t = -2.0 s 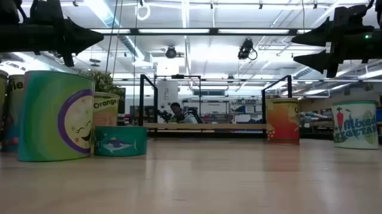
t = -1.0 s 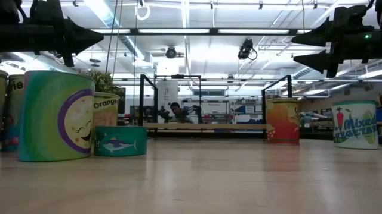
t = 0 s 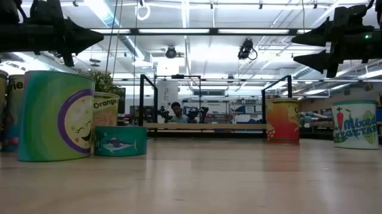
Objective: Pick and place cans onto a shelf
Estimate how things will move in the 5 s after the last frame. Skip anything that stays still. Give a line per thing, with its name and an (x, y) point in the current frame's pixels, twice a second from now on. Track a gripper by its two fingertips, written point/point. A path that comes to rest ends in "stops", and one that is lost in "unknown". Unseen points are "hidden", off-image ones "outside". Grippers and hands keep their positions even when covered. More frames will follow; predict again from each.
robot's left gripper: (103, 37)/(103, 35) (103, 36)/(103, 35) outside outside (95, 2)/outside (98, 4)/outside (108, 24)/(99, 14) (108, 55)/(109, 47) (104, 65)/(104, 57) (92, 91)/(94, 81) (93, 92)/(92, 81)
robot's right gripper: (291, 42)/(293, 59) (291, 41)/(293, 59) (298, 18)/(299, 38) (300, 13)/(298, 36) (279, 21)/(278, 41) (249, 31)/(250, 44) (202, 45)/(207, 54) (191, 51)/(194, 58) (196, 45)/(196, 50) (203, 51)/(200, 55) (199, 45)/(197, 50)

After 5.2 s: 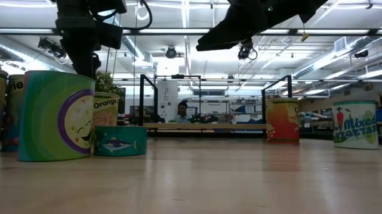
green oranges can: (101, 119) (101, 119) (101, 119) (101, 119) (101, 119) (101, 119) (101, 119) (104, 119) (112, 119) (121, 119) (128, 119)
robot's left gripper: (92, 91)/(89, 83) (96, 89)/(93, 84) (83, 91)/(81, 79) (48, 74)/(42, 65) (25, 97)/(12, 95) (57, 102)/(47, 101) (60, 103)/(54, 102) (65, 110)/(64, 108) (66, 109)/(64, 106) (89, 63)/(87, 58) (139, 63)/(136, 57)
robot's right gripper: (199, 44)/(197, 49) (198, 42)/(196, 48) (197, 41)/(196, 48) (197, 41)/(196, 48) (197, 40)/(196, 47) (196, 38)/(196, 46) (195, 29)/(194, 39) (195, 29)/(194, 39) (197, 29)/(195, 39) (197, 30)/(195, 40) (194, 44)/(197, 53)

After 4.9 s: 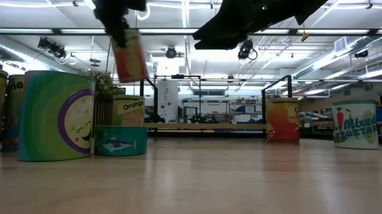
red pineapple can: (129, 56) (180, 78) (185, 100) (184, 105) (183, 106) (183, 106) (183, 106) (183, 106) (178, 107) (170, 107) (169, 108)
robot's left gripper: (127, 56)/(125, 49) (179, 77)/(177, 74) (183, 99)/(183, 97) (180, 99)/(179, 100) (177, 78)/(175, 83) (169, 74)/(166, 72) (166, 60)/(162, 56) (182, 51)/(185, 42) (171, 64)/(175, 55) (159, 69)/(164, 59) (153, 78)/(157, 69)
robot's right gripper: (193, 39)/(195, 49) (218, 49)/(221, 54) (235, 52)/(237, 58) (234, 48)/(236, 55) (233, 49)/(236, 56) (242, 72)/(246, 76) (225, 82)/(230, 82) (203, 99)/(209, 94) (189, 105)/(195, 99) (182, 107)/(188, 101) (186, 101)/(191, 95)

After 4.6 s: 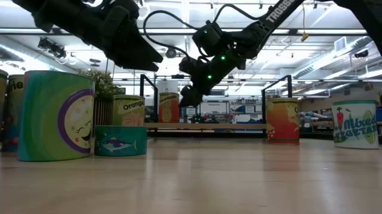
green oranges can: (128, 119) (128, 119) (128, 119) (128, 119) (151, 119) (174, 119) (179, 119) (181, 119) (181, 119) (181, 119) (181, 111)
robot's left gripper: (158, 70)/(163, 60) (152, 79)/(156, 71) (124, 76)/(125, 67) (90, 96)/(98, 101) (118, 106)/(129, 110) (136, 112)/(149, 113) (154, 115)/(169, 115) (157, 113)/(173, 111) (146, 106)/(156, 103) (152, 104)/(165, 101) (149, 93)/(157, 89)
robot's right gripper: (179, 106)/(185, 100) (184, 94)/(188, 89) (174, 80)/(173, 81) (172, 81)/(171, 81) (180, 91)/(178, 89) (189, 101)/(187, 100) (191, 107)/(189, 104) (190, 104)/(187, 104) (191, 104)/(188, 105) (179, 109)/(179, 108) (182, 106)/(183, 103)

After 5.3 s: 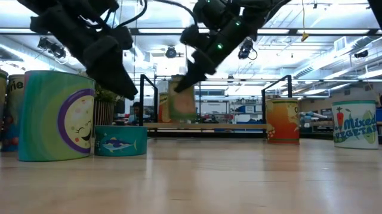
green oranges can: (181, 99) (163, 87) (164, 98) (165, 104) stops
robot's left gripper: (134, 99)/(137, 93) (130, 101)/(133, 94) (129, 102)/(133, 95) (128, 103)/(133, 96) (128, 103)/(133, 95) (128, 103)/(133, 96) (126, 104)/(131, 97) (102, 74)/(100, 62) (24, 34)/outside outside outside
robot's right gripper: (175, 89)/(179, 87) (159, 78)/(166, 78) (161, 92)/(170, 91) (157, 96)/(168, 96) (157, 97)/(169, 95) (160, 85)/(169, 81) (172, 97)/(175, 84) (175, 85)/(179, 71) (191, 96)/(192, 84) (189, 65)/(187, 59) (187, 65)/(186, 61)

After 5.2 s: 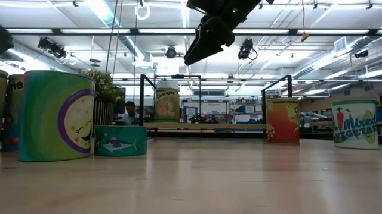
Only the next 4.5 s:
peaches can: (1, 111) (1, 94) (0, 77) (76, 32) (164, 56) (169, 58) (175, 59) (180, 61) (183, 65) (186, 69)
robot's left gripper: outside outside outside (85, 48)/(77, 27) (165, 67)/(169, 60) (180, 69)/(186, 63) (183, 67)/(189, 60) (183, 67)/(189, 60) (184, 69)/(190, 60) (175, 52)/(181, 45)
robot's right gripper: (186, 64)/(185, 60) (185, 63)/(184, 60) (193, 64)/(191, 60) (209, 45)/(207, 46) (207, 62)/(203, 65) (191, 75)/(195, 75) (179, 72)/(185, 70) (177, 77)/(184, 75) (179, 82)/(185, 79) (185, 86)/(191, 83)

